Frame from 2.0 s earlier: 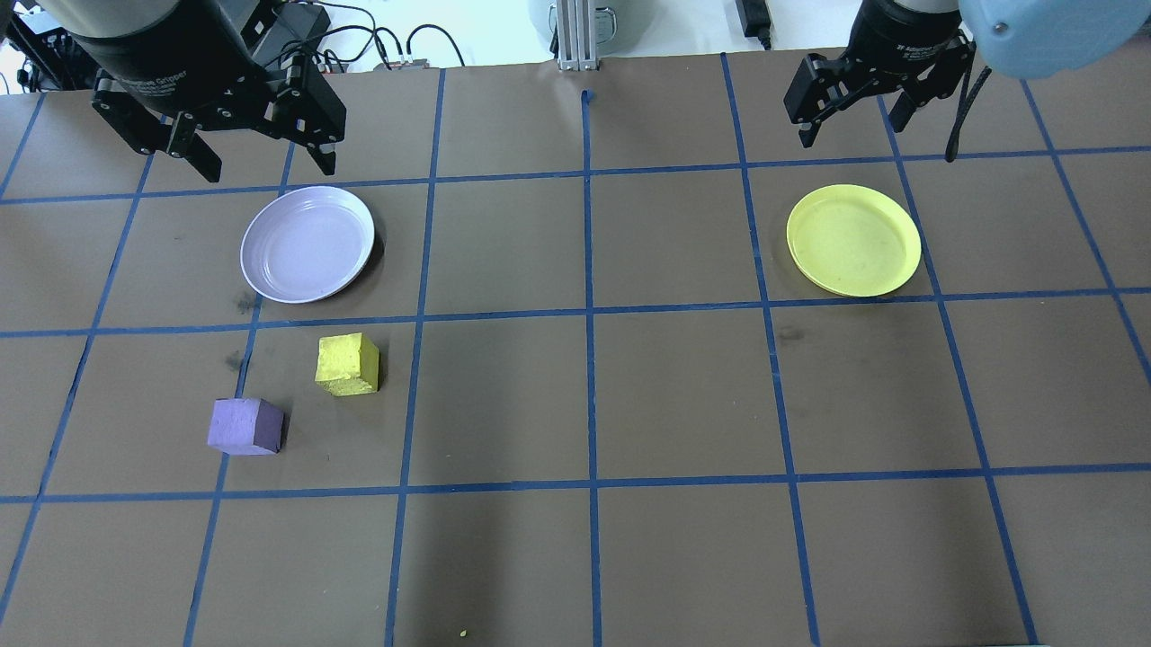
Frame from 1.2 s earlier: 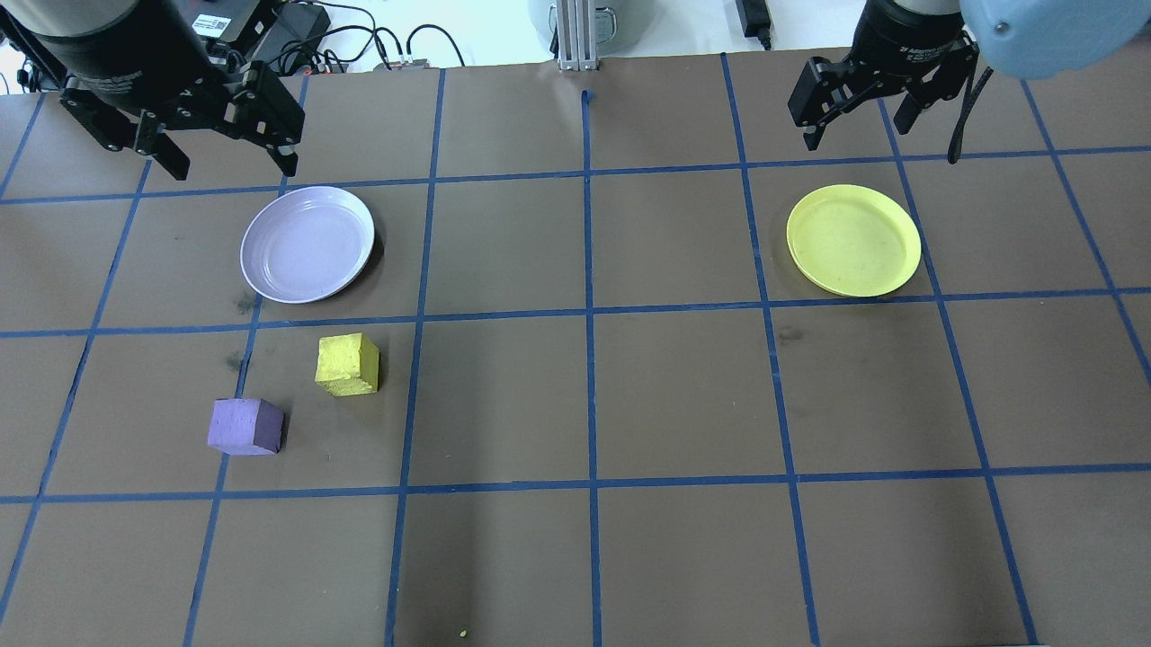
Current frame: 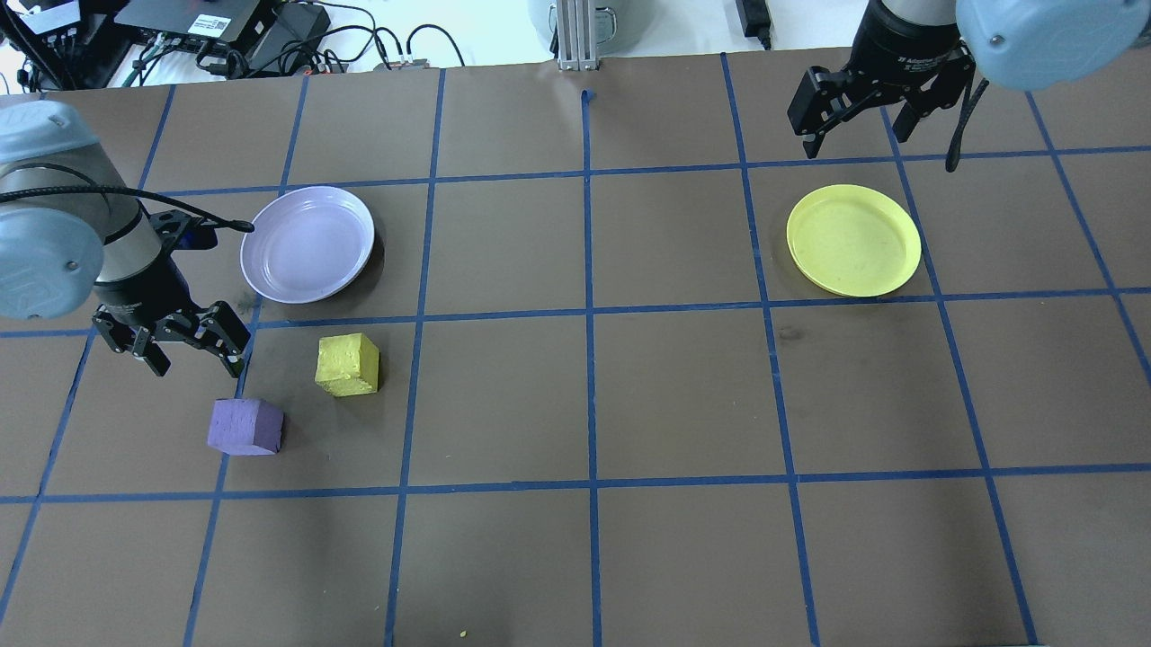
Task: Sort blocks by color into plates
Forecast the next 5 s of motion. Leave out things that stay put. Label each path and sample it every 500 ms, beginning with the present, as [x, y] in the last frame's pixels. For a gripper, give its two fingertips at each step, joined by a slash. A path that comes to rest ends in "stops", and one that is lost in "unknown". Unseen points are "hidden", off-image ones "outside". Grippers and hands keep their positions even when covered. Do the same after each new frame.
purple block: [246, 426] [246, 426] [246, 426] [246, 426] [235, 399] [194, 306] [245, 251] [271, 241] [279, 238] stops
robot's left gripper: [164, 370]/[234, 372] [183, 391]/[250, 392] [204, 417]/[267, 417] [242, 435]/[255, 435] [237, 428]/[239, 428] [182, 316]/[184, 316] [243, 251]/[245, 251] [264, 247]/[278, 247] [247, 240]/[307, 239] [240, 230]/[302, 228] [217, 201]/[286, 198]

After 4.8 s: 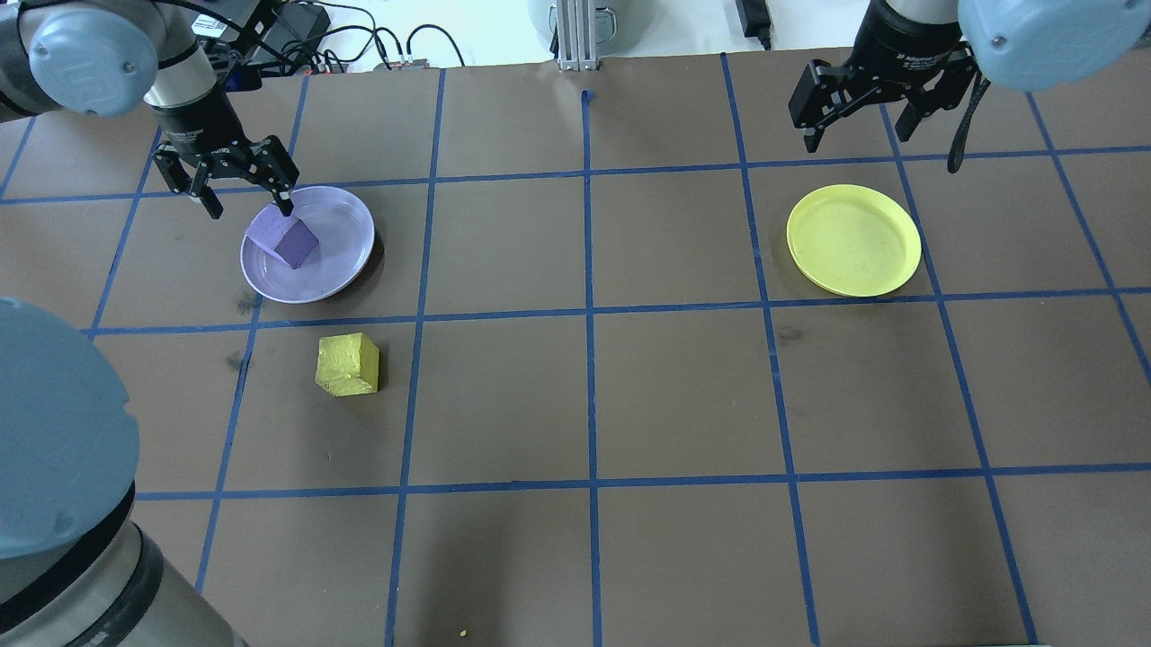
yellow block: [347, 363] [347, 363] [347, 363] [347, 363] [347, 363] [349, 362] [373, 351] [474, 370] [592, 357] [624, 354] [640, 356]
robot's left gripper: [221, 215]/[287, 213] [235, 219]/[308, 210] [271, 305]/[343, 294] [296, 349]/[363, 337] [303, 362]/[368, 354] [342, 382]/[350, 381] [370, 362]/[370, 362] [467, 379]/[467, 379] [592, 371]/[592, 371] [623, 365]/[650, 358] [606, 366]/[674, 355]

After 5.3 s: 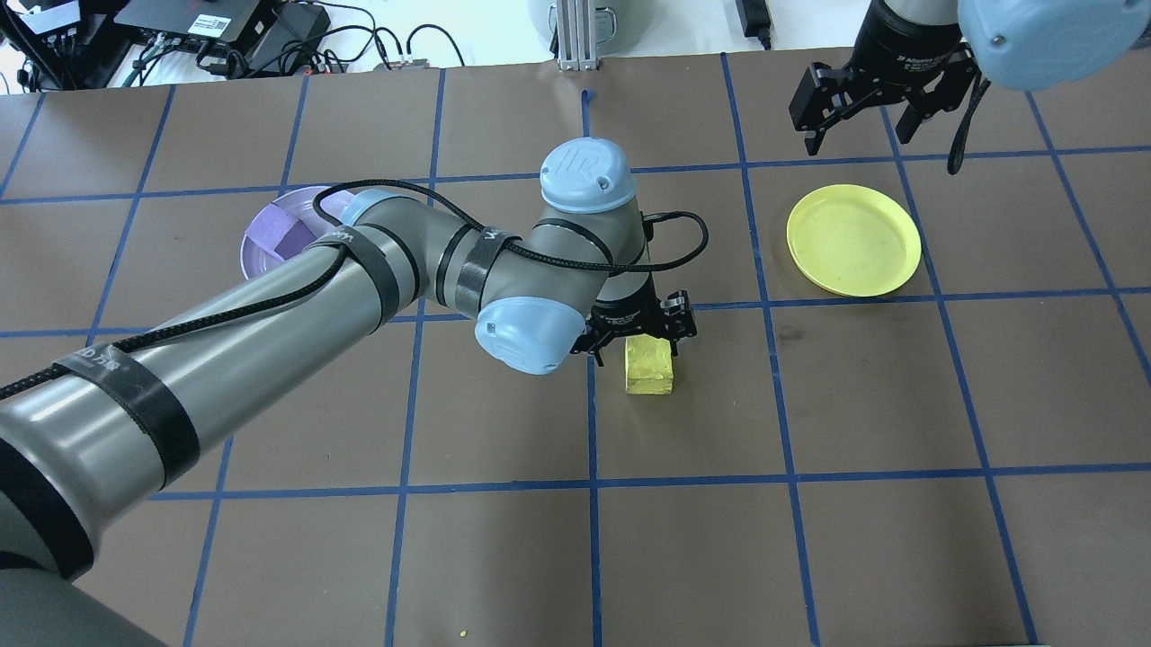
yellow block: [649, 363] [649, 363] [649, 363] [649, 363] [649, 363] [649, 363] [649, 363] [649, 363] [650, 356] [651, 343] [697, 255]
robot's left gripper: [606, 363]/[674, 353] [572, 317]/[643, 313] [436, 265]/[507, 258] [332, 239]/[416, 236] [265, 172]/[366, 170] [223, 154]/[331, 155] [223, 157]/[329, 166] [240, 190]/[341, 199] [250, 194]/[349, 203] stops
robot's right gripper: [813, 148]/[899, 137] [814, 148]/[900, 138] [799, 170]/[882, 161] [732, 250]/[810, 237] [655, 307]/[729, 298] [628, 334]/[699, 329] [621, 355]/[690, 352] [622, 363]/[687, 361] [650, 363]/[651, 363] [650, 346]/[650, 346] [691, 251]/[691, 251]

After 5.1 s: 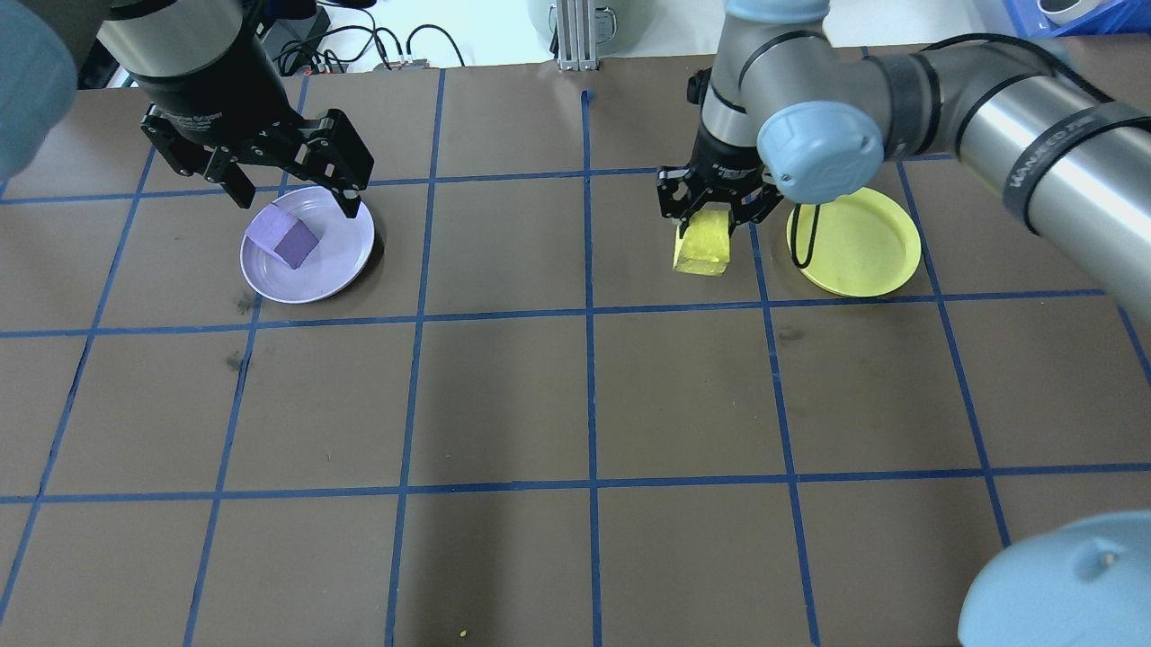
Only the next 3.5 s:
yellow block: [703, 243] [807, 198] [847, 204] [842, 224] [829, 228] stops
robot's right gripper: [702, 238]/[702, 238] [817, 186]/[817, 186] [843, 206]/[851, 205] [816, 216]/[880, 203] [826, 196]/[892, 181] [845, 160]/[923, 147] [806, 152]/[897, 155] [791, 161]/[882, 165]

